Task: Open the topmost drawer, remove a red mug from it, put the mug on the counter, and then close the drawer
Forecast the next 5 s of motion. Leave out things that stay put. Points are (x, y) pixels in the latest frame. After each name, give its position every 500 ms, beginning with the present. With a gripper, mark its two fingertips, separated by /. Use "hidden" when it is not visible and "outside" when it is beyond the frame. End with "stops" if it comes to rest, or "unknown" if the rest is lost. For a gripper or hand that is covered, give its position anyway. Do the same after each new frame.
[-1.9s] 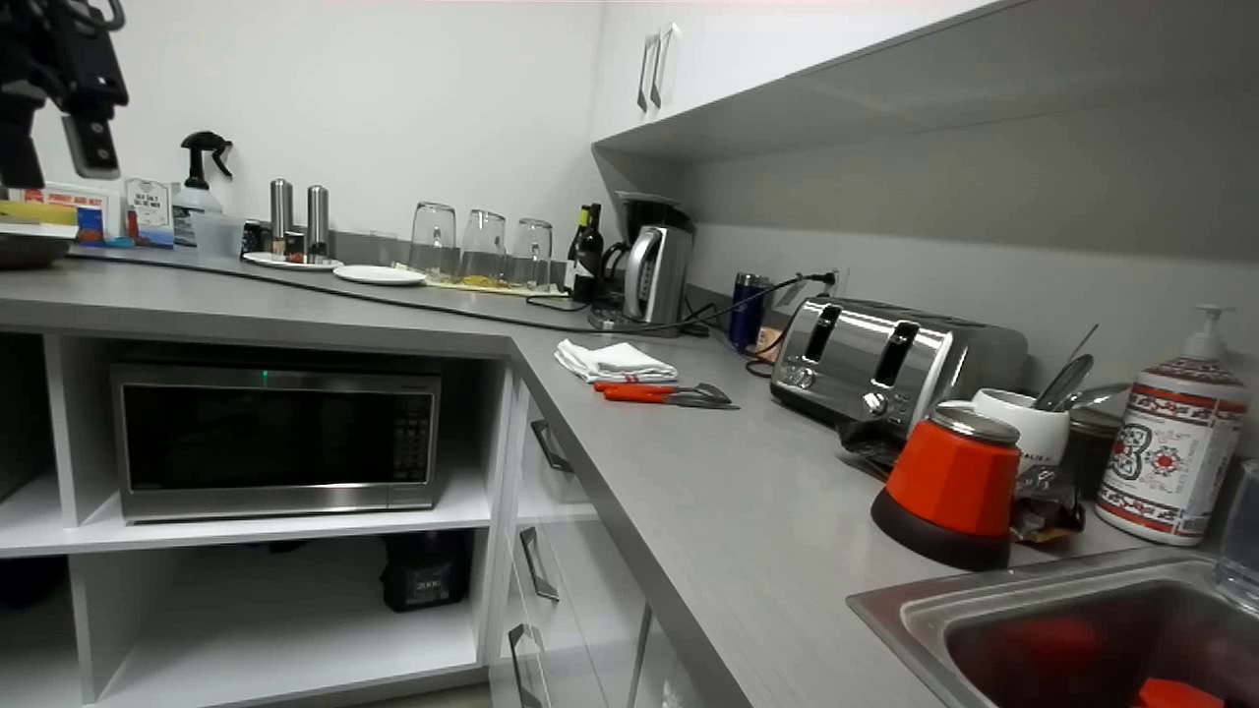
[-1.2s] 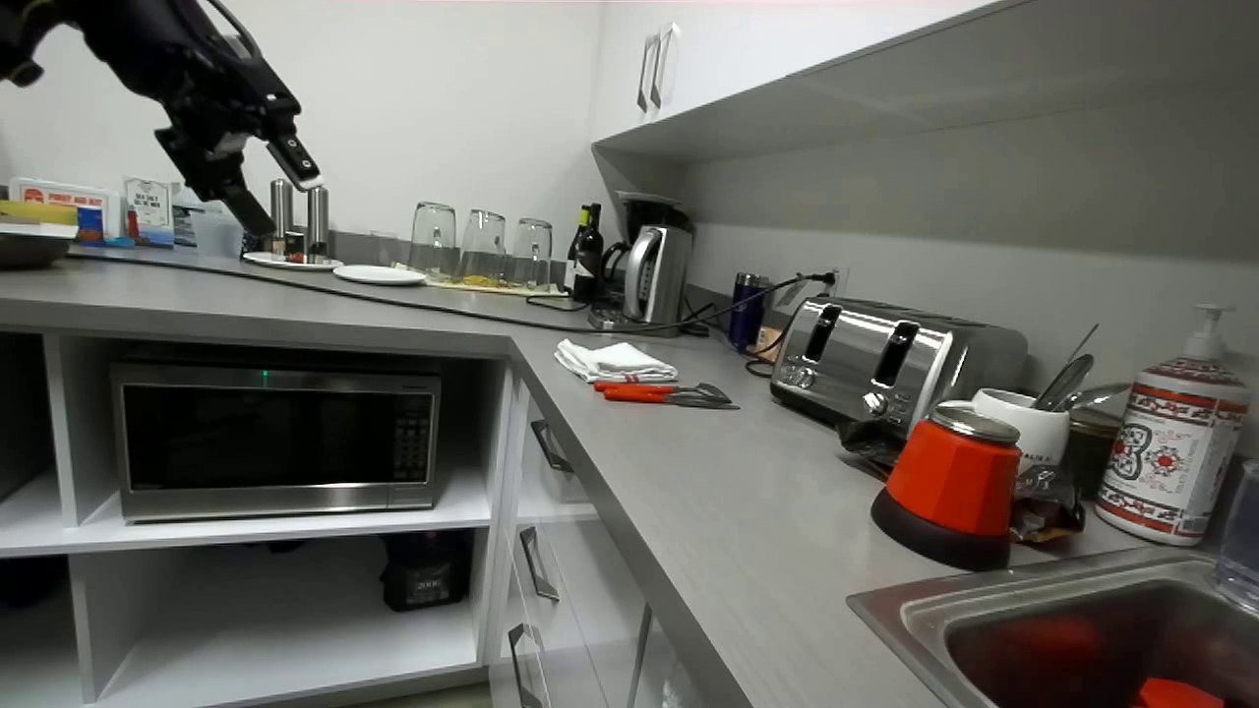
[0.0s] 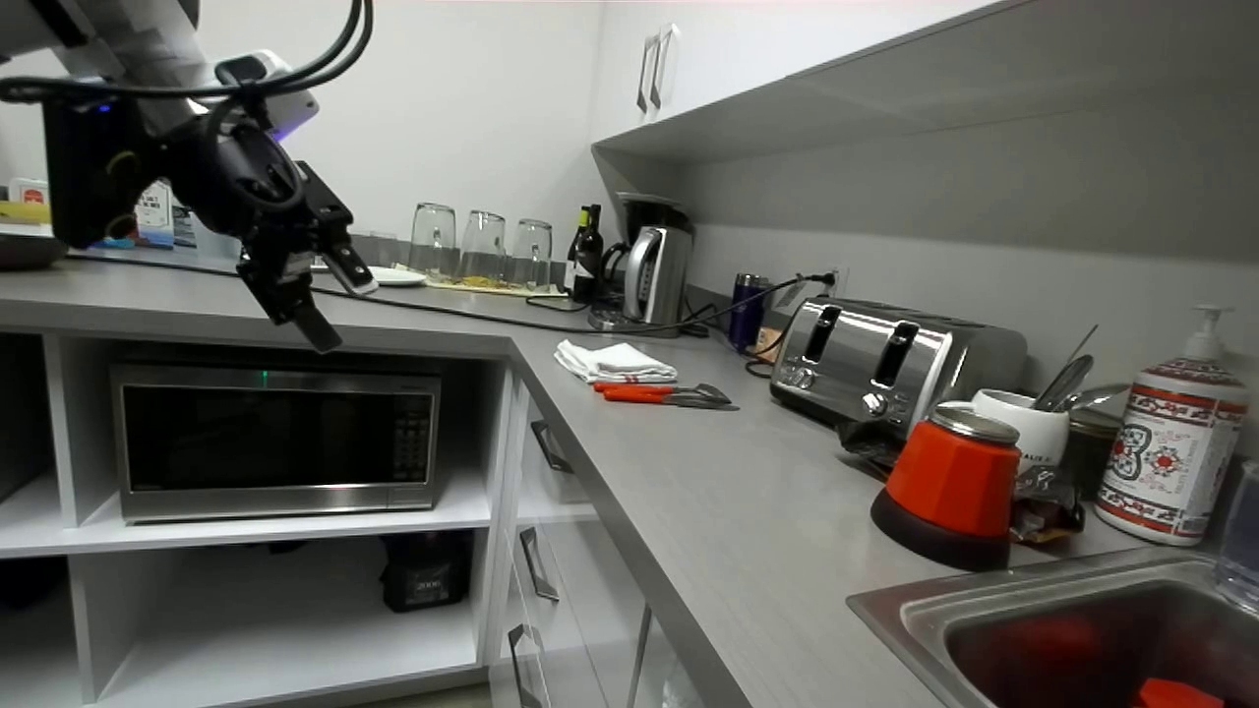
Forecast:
gripper: (371, 293)/(339, 345) (427, 294)/(398, 359) (475, 340)/(444, 402) (483, 381)/(461, 442) (497, 397)/(478, 454) (495, 400)/(477, 457) (502, 409)/(485, 465) (520, 419)/(505, 473) (544, 434)/(531, 485) (561, 439)/(549, 490) (569, 451)/(563, 477)

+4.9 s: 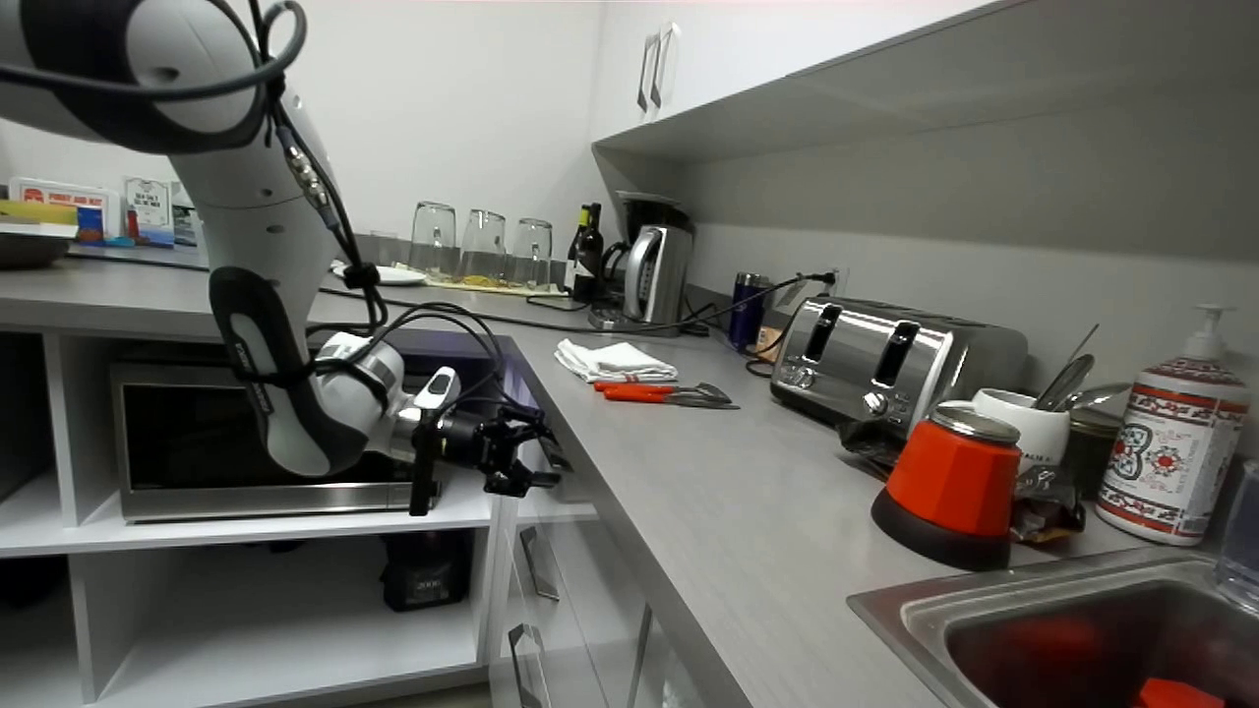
white drawer with metal handle: (578, 515) (578, 515) (578, 515) (567, 516) (555, 517) (507, 520) (477, 522) stops
red mug: hidden hidden hidden hidden (596, 476) (540, 477) (502, 478) (492, 478) stops
gripper: (570, 446)/(561, 480) (568, 452)/(567, 458) (567, 451)/(566, 456) (554, 449)/(554, 455) (527, 449)/(527, 455) (412, 443)/(411, 449) (383, 431)/(382, 437) (366, 420)/(353, 450) (330, 379)/(285, 432) (362, 352)/(294, 385) (410, 344)/(337, 369)

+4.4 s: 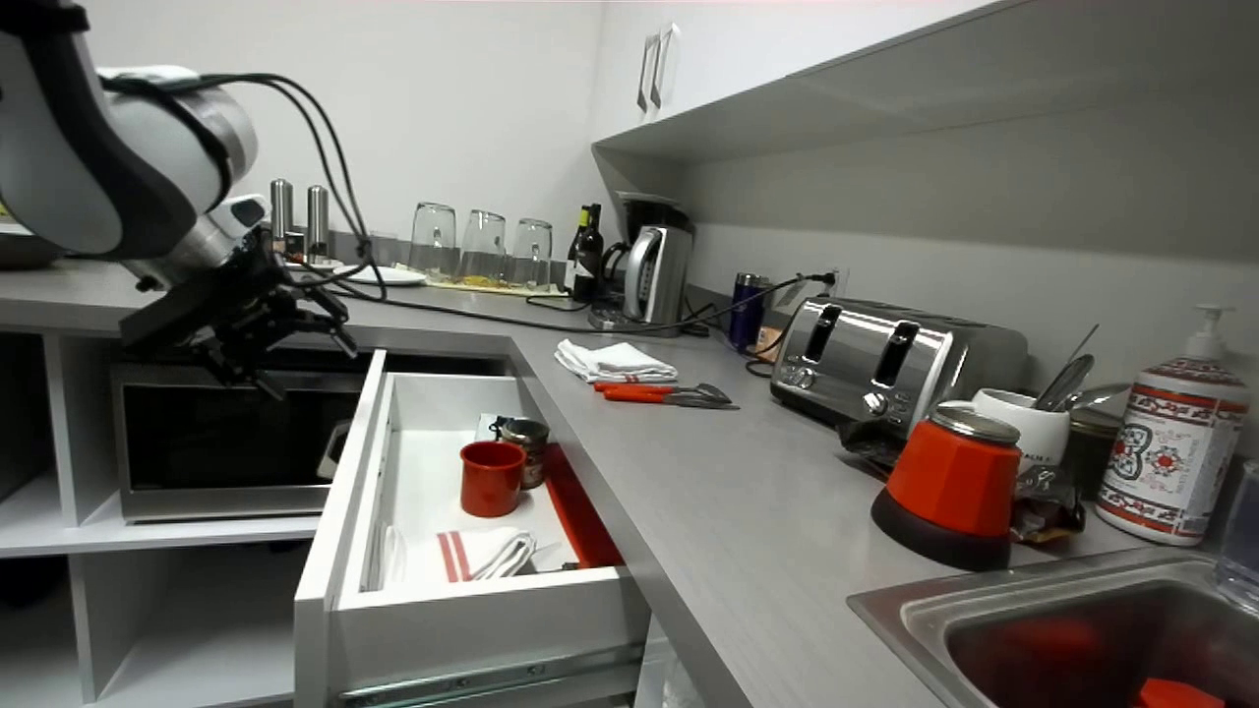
gripper: (350, 356)/(285, 394) (413, 345)/(340, 370) (398, 368)/(322, 385) (368, 365)/(293, 366) (399, 328)/(332, 322) (466, 330)/(404, 328) (475, 371)/(417, 366) (480, 400)/(425, 392) (493, 426)/(440, 417) (501, 444)/(449, 434) (500, 458)/(449, 448)

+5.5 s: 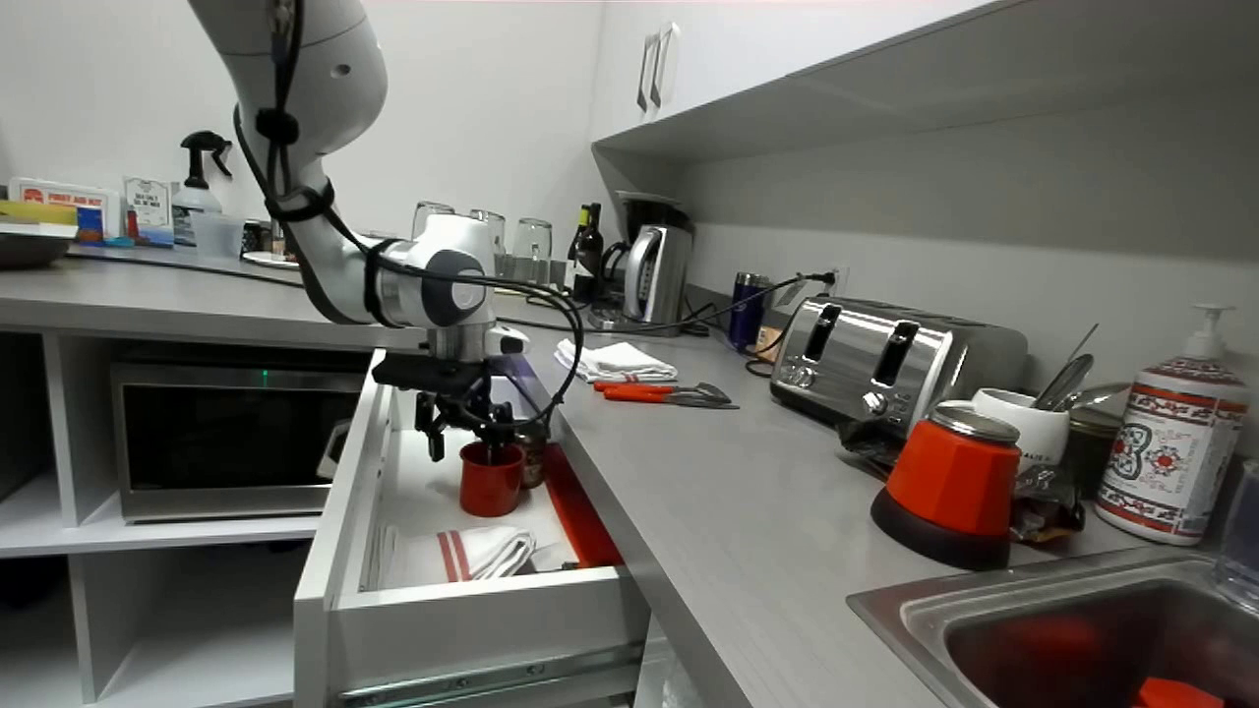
red mug: (492, 478) (491, 478) (475, 475) (479, 461) (473, 389) (485, 317) (547, 297) (603, 333) (611, 381) (621, 398) (629, 404)
gripper: (494, 474)/(443, 463) (471, 484)/(438, 478) (457, 478)/(454, 478) (461, 460)/(458, 460) (443, 383)/(440, 383) (464, 324)/(462, 324) (529, 295)/(526, 295) (589, 339)/(586, 338) (592, 382)/(589, 381) (601, 397)/(599, 396) (619, 403)/(599, 395)

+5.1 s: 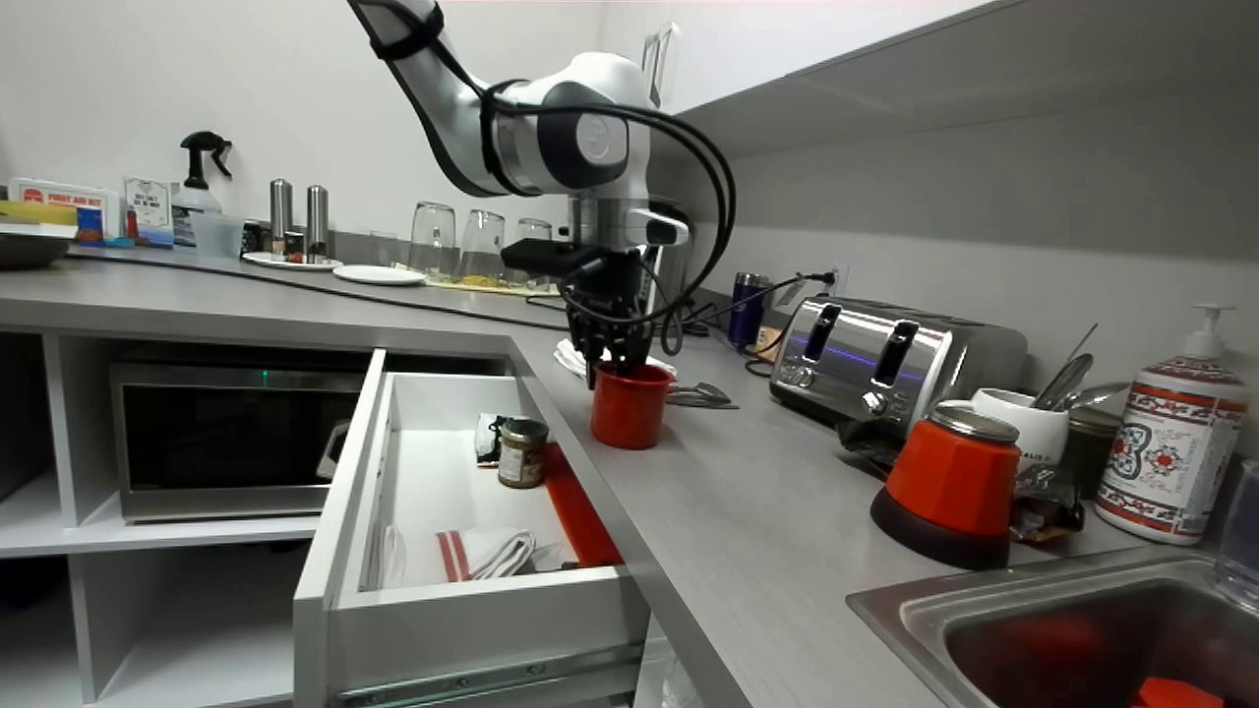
white drawer with metal handle: (468, 523) (468, 523) (468, 523) (468, 523) (468, 523) (468, 523) (468, 523) (472, 523) (482, 521) (504, 520) (546, 518)
gripper: (622, 403)/(599, 393) (642, 381)/(598, 364) (617, 309)/(573, 298) (480, 280)/(430, 270) (353, 321)/(293, 312) (316, 379)/(251, 370) (306, 415)/(242, 407) (348, 419)/(289, 414) (367, 421)/(310, 417) (396, 423)/(343, 421) (468, 436)/(421, 436)

